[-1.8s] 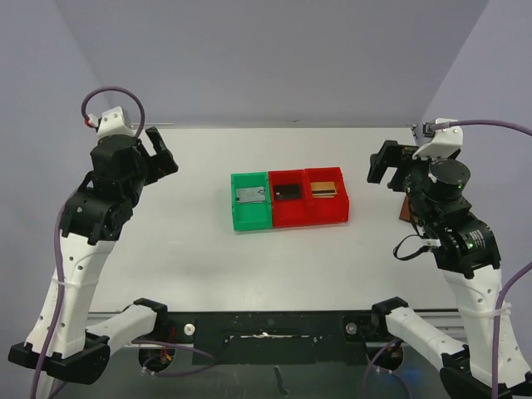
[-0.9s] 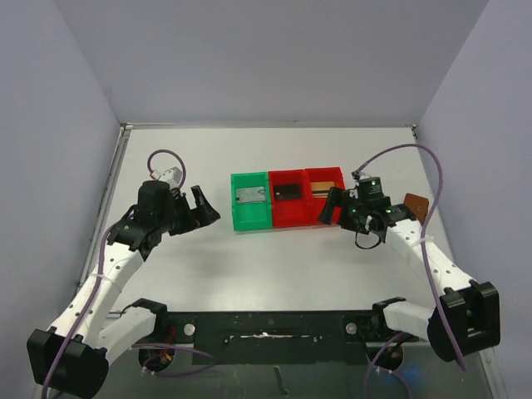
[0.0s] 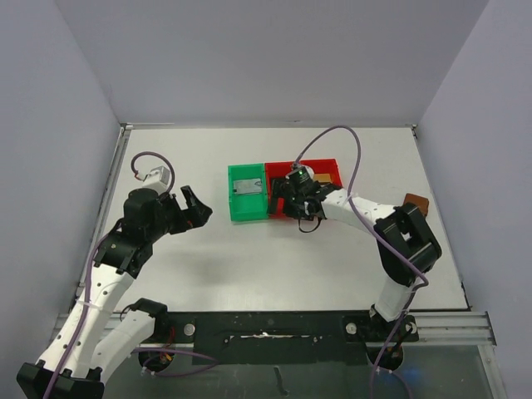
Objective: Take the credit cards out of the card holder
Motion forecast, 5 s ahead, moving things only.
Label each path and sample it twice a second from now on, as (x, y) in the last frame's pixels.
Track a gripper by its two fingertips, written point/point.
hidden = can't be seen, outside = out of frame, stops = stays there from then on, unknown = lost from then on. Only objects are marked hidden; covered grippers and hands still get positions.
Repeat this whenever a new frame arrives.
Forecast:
brown leather card holder: (413, 209) (413, 209) (413, 209) (413, 209) (402, 210) (389, 212) (377, 220) (374, 219) (365, 217) (339, 241) (305, 256)
robot's left gripper: (187, 215)/(210, 210) (179, 216)/(204, 210) (173, 223)/(198, 217) (175, 224)/(200, 218) (173, 224)/(199, 218) (173, 223)/(199, 217) (173, 224)/(199, 218) (175, 224)/(201, 219) (177, 225)/(202, 220) (177, 225)/(202, 220) (161, 225)/(187, 216)
robot's right gripper: (267, 211)/(292, 216) (298, 177)/(323, 183) (400, 189)/(423, 207) (419, 201)/(439, 220) (410, 203)/(424, 216) (388, 212)/(397, 219) (387, 212)/(403, 228) (380, 216)/(385, 223) (379, 213)/(380, 215) (344, 232)/(346, 233) (309, 244)/(313, 243)

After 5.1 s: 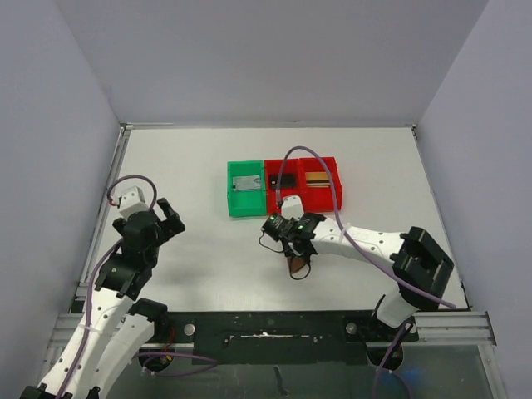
brown leather card holder: (296, 259) (282, 258) (276, 258) (273, 258) (298, 250) (317, 250) (302, 256) (289, 257) (284, 258) stops
robot's left gripper: (150, 226)/(176, 214) (134, 230)/(159, 213) (142, 228)/(167, 214) (142, 228)/(167, 214) (143, 228)/(169, 214) (142, 229)/(168, 215) (125, 236)/(149, 217) (124, 236)/(148, 217) (172, 222)/(198, 217) (211, 235)/(230, 233) (251, 245)/(267, 245)
robot's right gripper: (294, 247)/(301, 246) (265, 233)/(284, 232) (278, 252)/(295, 259) (277, 256)/(283, 259) (307, 243)/(310, 244) (323, 243)/(326, 243) (288, 250)/(295, 248) (251, 248)/(277, 241) (286, 237)/(312, 245) (297, 242)/(316, 254) (293, 247)/(305, 254)

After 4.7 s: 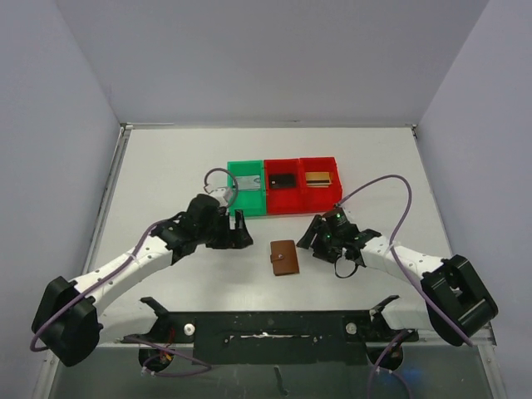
robot's left gripper: (233, 241)/(252, 241) (258, 246)/(274, 246) (274, 259)/(286, 261) (276, 258)/(279, 259) (273, 254)/(282, 256) (274, 252)/(284, 254) (279, 252)/(282, 253) (280, 256)/(282, 256) (275, 259)/(276, 259) (269, 254)/(275, 254) (274, 259)/(284, 261)
robot's right gripper: (298, 245)/(311, 253) (293, 249)/(303, 255) (295, 253)/(303, 259) (293, 253)/(302, 259) (292, 253)/(298, 256) (292, 253)/(298, 256) (291, 253)/(297, 256) (291, 253)/(296, 256) (286, 255)/(288, 256) stops

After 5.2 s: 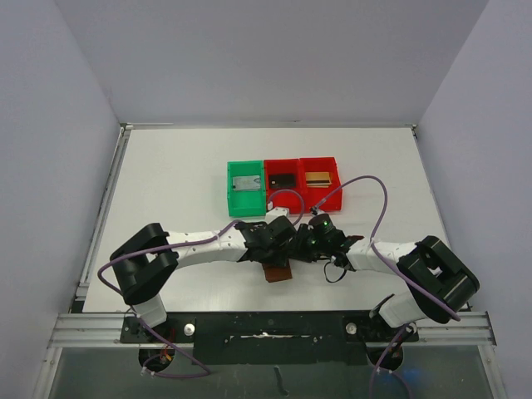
robot's left gripper: (271, 259)/(282, 261) (265, 261)/(276, 263) (273, 262)/(273, 262) (262, 262)/(262, 262) (252, 259)/(266, 257) (264, 262)/(277, 262) (262, 264)/(273, 265) (258, 258)/(268, 258) (252, 260)/(257, 260) (252, 257)/(252, 257) (258, 255)/(258, 255)
robot's right gripper: (284, 255)/(286, 256) (283, 255)/(285, 255) (283, 254)/(285, 255) (282, 255)/(284, 255) (293, 258)/(298, 259) (306, 258)/(308, 259) (312, 258)/(315, 259) (304, 260)/(306, 261) (302, 262)/(304, 263) (299, 261)/(301, 262) (291, 257)/(295, 259)

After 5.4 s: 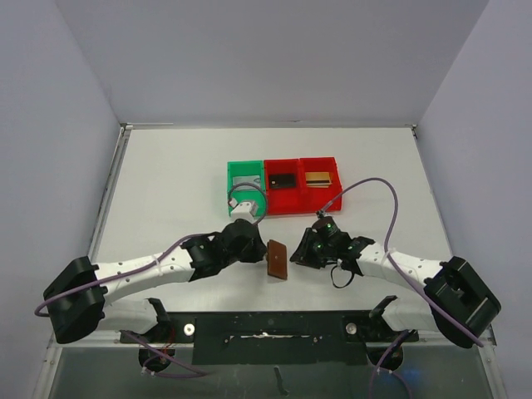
robot's left gripper: (267, 249)/(267, 249) (288, 250)/(288, 250) (278, 251)/(278, 251) (241, 265)/(241, 265) (239, 267)/(239, 267) (240, 267)/(240, 267) (235, 271)/(242, 269) (241, 265)/(252, 262) (247, 282)/(258, 279) (254, 276)/(256, 275) (259, 270)/(259, 270)
robot's right gripper: (291, 259)/(294, 260) (303, 253)/(306, 255) (308, 254)/(312, 257) (292, 256)/(296, 258) (280, 259)/(286, 262) (256, 256)/(263, 258) (252, 262)/(260, 264) (259, 262)/(261, 263) (261, 262)/(262, 262) (268, 250)/(272, 252) (295, 256)/(301, 258)

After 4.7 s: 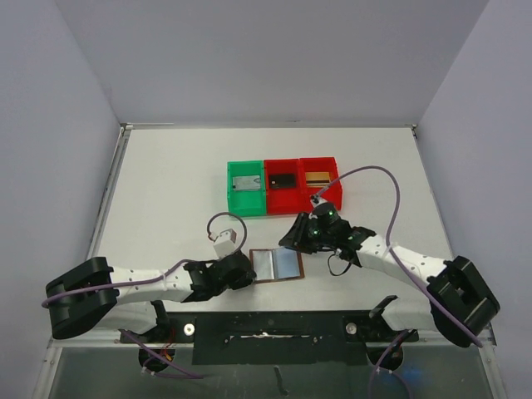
robot's right gripper: (280, 243)/(284, 245) (295, 256)/(301, 259) (293, 260)/(297, 262) (289, 260)/(294, 262) (282, 258)/(286, 260) (263, 257)/(267, 259) (274, 244)/(281, 247) (291, 258)/(299, 261) (289, 260)/(295, 262) (285, 260)/(290, 261) (274, 258)/(279, 260)

